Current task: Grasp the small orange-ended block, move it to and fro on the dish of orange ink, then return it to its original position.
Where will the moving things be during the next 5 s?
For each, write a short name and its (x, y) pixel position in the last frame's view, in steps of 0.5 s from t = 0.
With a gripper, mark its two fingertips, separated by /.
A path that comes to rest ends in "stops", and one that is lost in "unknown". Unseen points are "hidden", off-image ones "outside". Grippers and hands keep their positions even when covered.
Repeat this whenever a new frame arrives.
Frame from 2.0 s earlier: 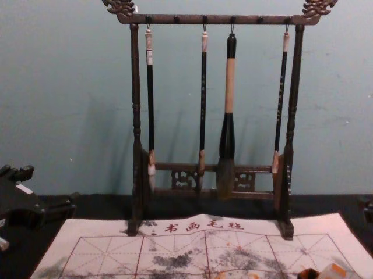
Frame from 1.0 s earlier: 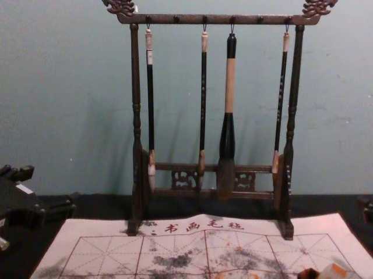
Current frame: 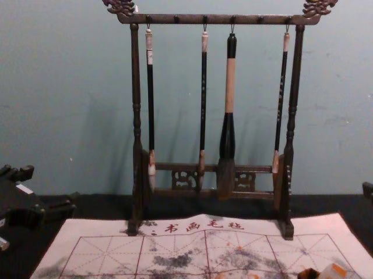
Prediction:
right gripper: (364, 188)/(372, 203) outside outside (357, 273)/(372, 278) (357, 258)/(372, 276) (350, 256)/(370, 277) (347, 256)/(368, 278) (344, 259)/(363, 278) (341, 265)/(355, 278) (341, 266)/(342, 277) (343, 263)/(339, 274)

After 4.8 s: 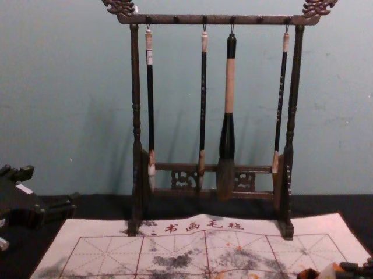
orange-ended ink block: (328, 277) (329, 274) (332, 244) (327, 221) (287, 231) (255, 263) (238, 275) (230, 276) stops
right gripper: (342, 266)/(338, 276) (344, 259)/(341, 271) (352, 228)/(348, 239) (350, 204)/(346, 214) (308, 211)/(304, 222) (269, 239)/(267, 252) (247, 252)/(245, 267) (239, 256)/(237, 271) (241, 255)/(240, 270) stops

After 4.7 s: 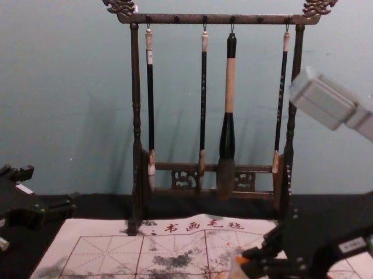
orange-ended ink block: (235, 274) (230, 275) (226, 275) (224, 274) (234, 274) (230, 278) (221, 278) (232, 274) (237, 277) (240, 278) (242, 277)
right gripper: (244, 254)/(243, 269) (239, 254)/(238, 269) (234, 255)/(232, 269) (231, 252)/(230, 267) (241, 254)/(241, 268) (236, 269)/(238, 278) (227, 262)/(226, 276) (242, 255)/(241, 270) (244, 264)/(245, 275) (246, 268)/(249, 278) (250, 264)/(251, 275)

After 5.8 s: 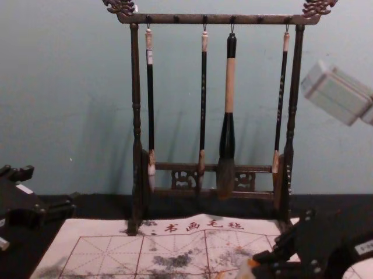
orange-ended ink block: (244, 276) (249, 264) (289, 244) (329, 229) (333, 243) (337, 256) (337, 259) (335, 268) (334, 274) (333, 278) (332, 278)
right gripper: (255, 257)/(254, 272) (265, 241)/(263, 256) (309, 221)/(306, 235) (352, 207)/(348, 220) (357, 221)/(352, 233) (361, 234)/(357, 246) (360, 238)/(355, 249) (353, 246)/(351, 260) (348, 257)/(346, 270) (345, 265)/(342, 276) (342, 264)/(340, 276)

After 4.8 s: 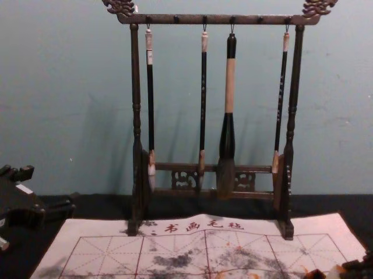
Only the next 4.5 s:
right gripper: (344, 265)/(342, 277) (342, 262)/(339, 275) (342, 261)/(345, 275) (342, 258)/(356, 276) (343, 252)/(367, 273) outside outside outside outside outside

